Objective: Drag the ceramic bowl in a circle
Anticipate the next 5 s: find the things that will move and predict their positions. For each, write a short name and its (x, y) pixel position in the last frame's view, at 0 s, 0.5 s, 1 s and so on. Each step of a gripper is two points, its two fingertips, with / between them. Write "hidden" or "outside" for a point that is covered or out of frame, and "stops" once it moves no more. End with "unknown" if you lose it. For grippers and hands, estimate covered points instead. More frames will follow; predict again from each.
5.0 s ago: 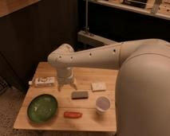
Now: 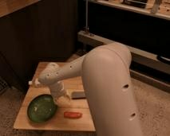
robot's right gripper: (57, 102)/(69, 98) (61, 101)/(64, 100) (58, 102)/(66, 99) (57, 101)/(74, 95) (57, 101)/(74, 96) (53, 100)/(70, 95) (49, 100)/(66, 95) (47, 102)/(63, 97) (46, 103)/(62, 97) (48, 104)/(60, 100) (53, 102)/(55, 102)

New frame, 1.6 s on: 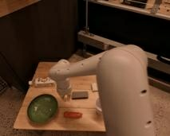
robot's right gripper: (57, 101)/(75, 95) (56, 101)/(73, 96) (53, 100)/(69, 95) (49, 101)/(66, 96) (47, 102)/(63, 97) (45, 104)/(62, 98) (49, 104)/(58, 100) (54, 102)/(55, 102) (55, 100)/(56, 100) (56, 98)/(57, 98) (57, 98)/(58, 97)

